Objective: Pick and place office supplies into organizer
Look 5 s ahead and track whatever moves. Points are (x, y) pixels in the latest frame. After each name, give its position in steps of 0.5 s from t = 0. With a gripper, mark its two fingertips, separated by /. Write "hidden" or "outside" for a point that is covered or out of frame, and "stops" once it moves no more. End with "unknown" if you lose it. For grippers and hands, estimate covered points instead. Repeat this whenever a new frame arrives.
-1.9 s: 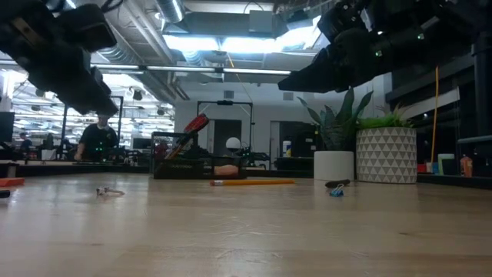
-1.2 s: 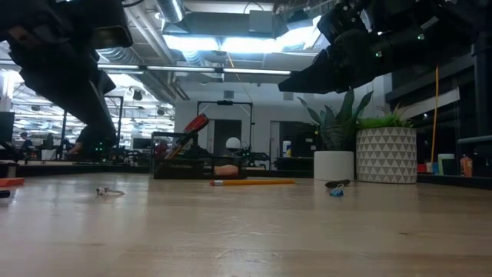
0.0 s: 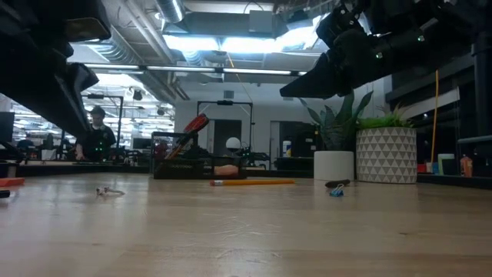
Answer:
pink binder clip: (109, 192) (109, 192) (109, 192) (109, 192) (109, 192) (110, 192) (105, 182) (126, 134) (152, 114) (167, 119) (170, 123)
robot's left gripper: (87, 136)/(82, 135) (91, 154)/(81, 151) (100, 193)/(92, 198) (102, 194)/(97, 198) (101, 195)/(98, 198) (101, 195)/(98, 197) (101, 189)/(99, 191) (126, 128)/(125, 128) (154, 115)/(156, 115) (165, 121)/(168, 121) (166, 124)/(170, 124)

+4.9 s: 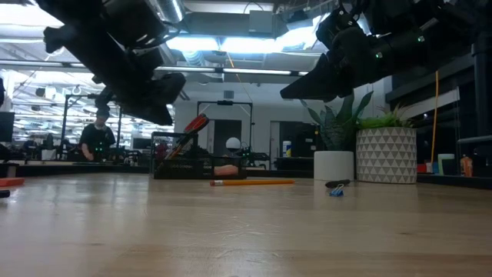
pink binder clip: (170, 122) (171, 124) (174, 147) (171, 156) hidden hidden hidden hidden hidden hidden hidden
robot's left gripper: (166, 124)/(170, 123) (166, 125)/(170, 125) (171, 149)/(174, 149) (168, 155)/(172, 155) (166, 154)/(173, 154) (169, 151)/(178, 152) (187, 116)/(191, 117) (183, 93)/(184, 93) (183, 90)/(183, 90) (188, 88)/(188, 88) (169, 79)/(169, 79)
robot's right gripper: (281, 94)/(281, 94) (282, 95)/(282, 96) (282, 96)/(282, 96) (283, 99)/(283, 99) (283, 100)/(283, 100) (283, 100)/(283, 100) (286, 105)/(286, 105) (288, 111)/(288, 111) (291, 115)/(291, 115) (313, 107)/(313, 107) (338, 123)/(335, 123)

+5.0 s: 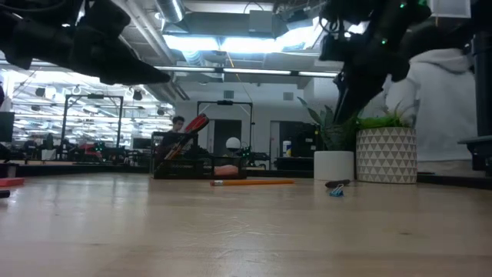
black pen: (337, 184) (337, 184) (337, 184) (338, 184) (339, 183) (341, 183) (337, 181) (312, 156) (264, 100) (232, 59) (222, 41)
robot's left gripper: (169, 79)/(169, 79) (169, 79)/(169, 79) (169, 85)/(169, 85) (169, 86)/(169, 86) (169, 86)/(169, 85) (169, 86)/(169, 85) (169, 86)/(169, 85) (169, 85)/(169, 85) (169, 66)/(169, 66) (173, 44)/(170, 40) (186, 26)/(181, 17)
robot's right gripper: (338, 123)/(335, 123) (345, 158)/(337, 154) (346, 176)/(334, 172) (351, 192)/(338, 188) (352, 194)/(344, 192) (349, 193)/(348, 193) (344, 188)/(343, 187) (317, 169)/(316, 169) (256, 92)/(256, 93) (226, 49)/(226, 50) (219, 36)/(219, 37)

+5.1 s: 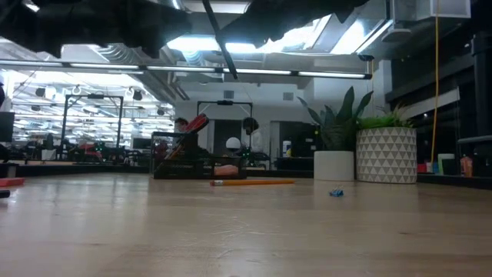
black pen: (220, 37) (220, 37) (220, 38) (219, 39) (214, 42) (195, 48) (184, 65) (174, 88) (165, 104) (169, 115) (177, 133)
robot's left gripper: (193, 25)/(188, 17) (218, 20)/(214, 12) (222, 15)/(220, 10) (222, 15)/(221, 14) (219, 21)/(219, 20) (197, 30)/(197, 30) (191, 53)/(191, 53) (182, 75)/(183, 75) (173, 91)/(173, 91) (175, 109)/(176, 109) (173, 127)/(175, 127)
robot's right gripper: (219, 36)/(219, 37) (219, 35)/(219, 36) (219, 35)/(219, 36) (219, 36)/(219, 37) (219, 40)/(219, 42) (235, 36)/(234, 39) (250, 54)/(250, 54) (253, 71)/(253, 71) (258, 61)/(258, 61) (261, 70)/(261, 70) (261, 71)/(261, 71)

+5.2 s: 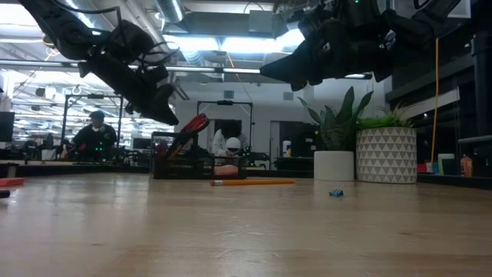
robot's left gripper: (174, 124)/(177, 123) (180, 91)/(183, 90) (184, 53)/(184, 53) (167, 62)/(167, 62) (159, 59)/(159, 59) (164, 94)/(164, 94) (165, 103)/(165, 103) (155, 54)/(154, 54) (147, 37)/(147, 37) (161, 60)/(161, 60) (166, 54)/(166, 54)
robot's right gripper: (261, 71)/(261, 71) (262, 75)/(262, 75) (262, 74)/(262, 75) (263, 74)/(263, 75) (265, 82)/(265, 82) (272, 97)/(272, 98) (284, 97)/(284, 97) (331, 51)/(331, 51) (424, 71)/(424, 71) outside outside

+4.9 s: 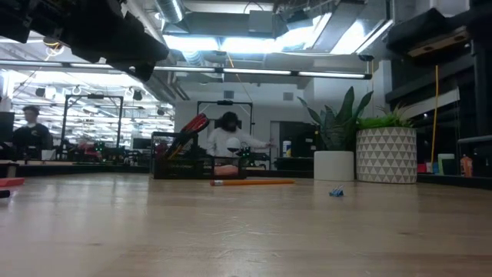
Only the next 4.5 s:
pink eraser: hidden hidden hidden hidden hidden hidden hidden hidden (370, 119) (279, 70)
robot's left gripper: (166, 54)/(166, 54) (166, 54)/(166, 54) (166, 54)/(166, 54) (166, 54)/(165, 54) (165, 54)/(165, 54) (165, 54)/(165, 54) (166, 54)/(165, 54) (168, 45)/(168, 45) (188, 13)/(184, 8) (208, 47)/(207, 25)
robot's right gripper: outside outside outside outside outside outside outside outside/(488, 199) (364, 109)/(350, 107) (280, 74)/(276, 71)

